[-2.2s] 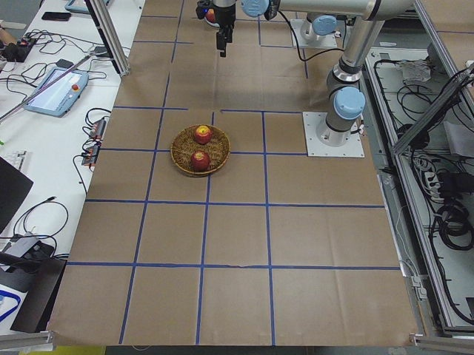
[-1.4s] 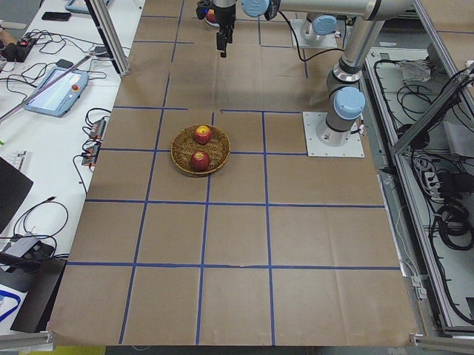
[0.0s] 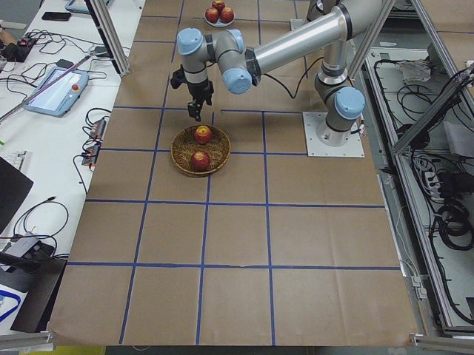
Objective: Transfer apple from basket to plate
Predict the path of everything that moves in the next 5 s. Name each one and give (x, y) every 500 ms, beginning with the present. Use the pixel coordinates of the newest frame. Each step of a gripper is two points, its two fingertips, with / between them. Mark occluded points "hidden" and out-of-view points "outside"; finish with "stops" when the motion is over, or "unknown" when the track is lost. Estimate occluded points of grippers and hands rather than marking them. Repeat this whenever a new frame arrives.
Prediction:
red-yellow apple: (203, 135) (203, 135) (203, 130) (202, 117) (201, 104) (207, 80) (211, 67) (212, 70) stops
robot's left gripper: (200, 119)/(210, 104) (196, 139)/(206, 124) (199, 140)/(209, 125) (201, 140)/(208, 130) (199, 115)/(204, 106) (205, 78)/(208, 70) (212, 70)/(214, 63) (213, 75)/(215, 68) (213, 73)/(215, 64) (211, 65)/(213, 51) (218, 63)/(221, 49)

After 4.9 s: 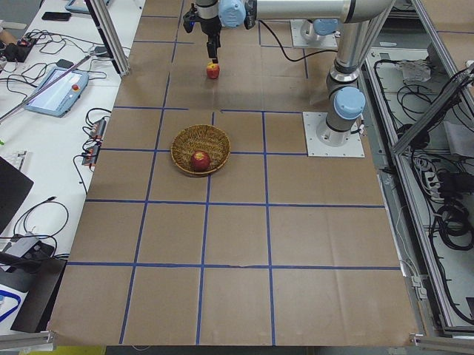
red-yellow apple: (213, 71) (213, 71) (213, 71) (213, 71) (213, 71) (211, 53) (210, 33) hidden hidden hidden hidden
robot's left gripper: (216, 63)/(219, 49) (228, 61)/(231, 46) (232, 59)/(234, 44) (231, 59)/(234, 44) (231, 60)/(233, 45) stops
robot's right gripper: outside (218, 17)/(220, 7) (212, 53)/(215, 42) (211, 72)/(214, 61) (212, 76)/(215, 65) (210, 71)/(212, 65) (209, 33)/(211, 26) (215, 1)/outside outside (220, 4)/outside (220, 5)/outside

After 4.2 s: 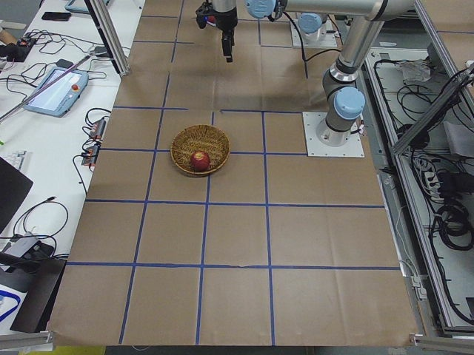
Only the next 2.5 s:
robot's right gripper: (219, 1)/outside (220, 5)/outside (218, 1)/outside outside outside outside

